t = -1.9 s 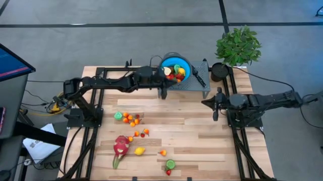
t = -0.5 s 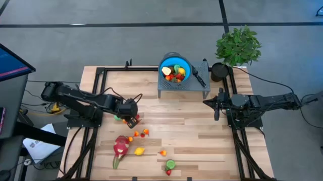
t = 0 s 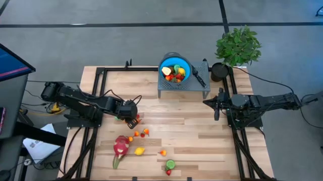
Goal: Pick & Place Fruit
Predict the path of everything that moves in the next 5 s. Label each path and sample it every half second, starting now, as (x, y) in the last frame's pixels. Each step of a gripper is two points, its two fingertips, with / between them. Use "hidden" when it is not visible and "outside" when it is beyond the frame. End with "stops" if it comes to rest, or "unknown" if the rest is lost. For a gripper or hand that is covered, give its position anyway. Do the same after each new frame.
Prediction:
red strawberry: (137, 116) (137, 116) (137, 116) (137, 116) (138, 116) (140, 115) (142, 114) (147, 109) (156, 94) (165, 77) (171, 68)
robot's left gripper: (131, 116)/(133, 118) (131, 110)/(135, 115) (132, 114)/(135, 117) (132, 114)/(135, 117) (133, 115)/(134, 116) (134, 116)/(134, 116) (138, 116)/(138, 116) (147, 110)/(147, 110) (157, 93)/(157, 93) (163, 73)/(163, 73) (170, 65)/(170, 65)

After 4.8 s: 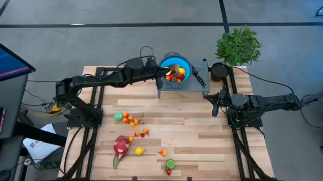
red strawberry: (171, 68) (171, 66) (172, 67) (172, 71) (172, 75) stops
robot's left gripper: (170, 69)/(170, 69) (168, 65)/(168, 65) (166, 70)/(166, 70) (166, 68)/(168, 71) (167, 77)/(168, 77) (165, 99)/(165, 99) (155, 114)/(155, 114) (143, 117)/(143, 117) (135, 118)/(135, 118) (134, 116)/(136, 121) (135, 113)/(136, 120)

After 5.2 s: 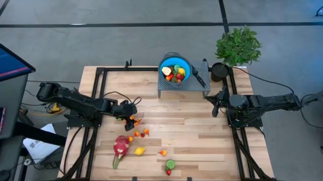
small orange pear: (137, 121) (137, 121) (137, 121) (137, 121) (140, 120) (146, 118) (152, 116) (158, 107) (161, 91) (162, 73) (166, 67)
robot's left gripper: (135, 114)/(137, 121) (136, 116)/(138, 123) (136, 117)/(138, 124) (137, 118)/(138, 123) (137, 119)/(138, 123) (139, 120)/(139, 123) (152, 118)/(153, 121) (161, 107)/(161, 110) (165, 90)/(166, 93) (163, 70)/(165, 74) (167, 66)/(169, 69)

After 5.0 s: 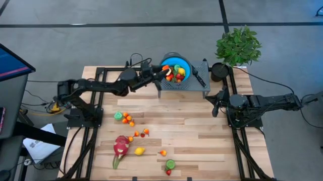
small orange pear: (166, 67) (171, 60) (171, 66) (173, 74) stops
robot's left gripper: (167, 66)/(169, 69) (173, 60)/(175, 62) (172, 65)/(175, 68) (172, 65)/(175, 69) (174, 67)/(175, 69) (174, 67)/(176, 69) (179, 81)/(179, 84) (155, 104)/(155, 107) (145, 107)/(145, 108) (147, 117)/(147, 117) (152, 125)/(152, 125)

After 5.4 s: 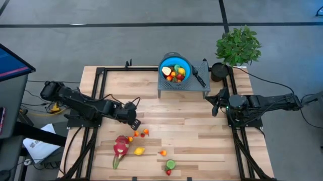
robot's left gripper: (136, 120)/(136, 120) (135, 119)/(135, 119) (133, 117)/(137, 121) (132, 116)/(138, 122) (130, 121)/(136, 125) (129, 122)/(135, 126) (130, 122)/(134, 124) stops

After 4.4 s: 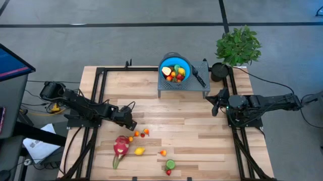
small orange pear: hidden hidden hidden hidden (143, 122) (149, 102) (148, 80) (164, 71) (169, 68) (174, 66) (180, 67)
robot's left gripper: (131, 123)/(133, 125) (131, 124)/(134, 125) (133, 124)/(135, 125) (134, 124)/(137, 125) (143, 122)/(145, 123) (150, 102)/(151, 104) (150, 80)/(150, 82) (165, 71)/(166, 73) (177, 63)/(179, 65) stops

